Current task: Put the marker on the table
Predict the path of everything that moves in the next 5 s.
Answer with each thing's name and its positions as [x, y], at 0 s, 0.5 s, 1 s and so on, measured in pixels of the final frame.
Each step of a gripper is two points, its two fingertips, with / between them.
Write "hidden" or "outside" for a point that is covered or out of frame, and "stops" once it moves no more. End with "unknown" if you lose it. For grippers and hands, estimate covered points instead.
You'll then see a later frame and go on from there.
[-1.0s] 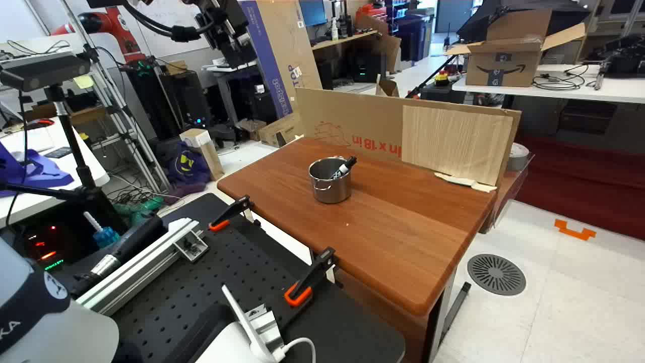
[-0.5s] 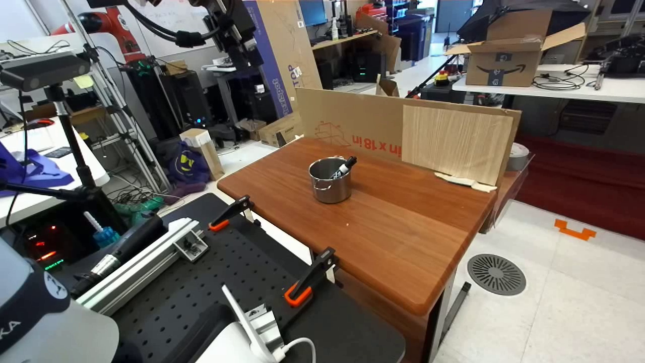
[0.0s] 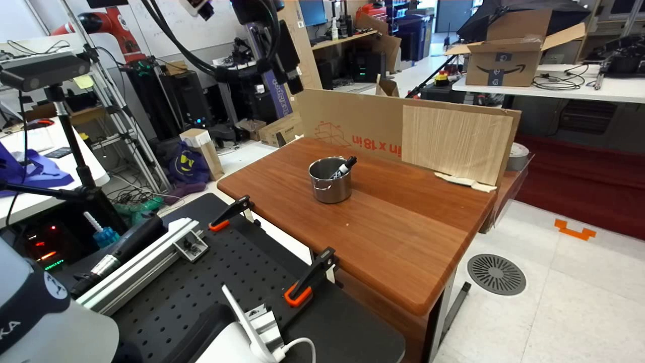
black and white Expo marker: [337, 176] [337, 176] [337, 176] [337, 176] [337, 176] [345, 167] [354, 157] [364, 149] [376, 170] [391, 189] [392, 193]
gripper: [299, 92]/[286, 83] [330, 127]/[321, 109] [347, 149]/[341, 128] [352, 166]/[349, 144] [355, 167]/[354, 156] [353, 163]/[352, 158] [364, 140]/[362, 136] [385, 127]/[380, 124] [395, 149]/[388, 147] [407, 168]/[399, 166] [407, 182]/[399, 181]

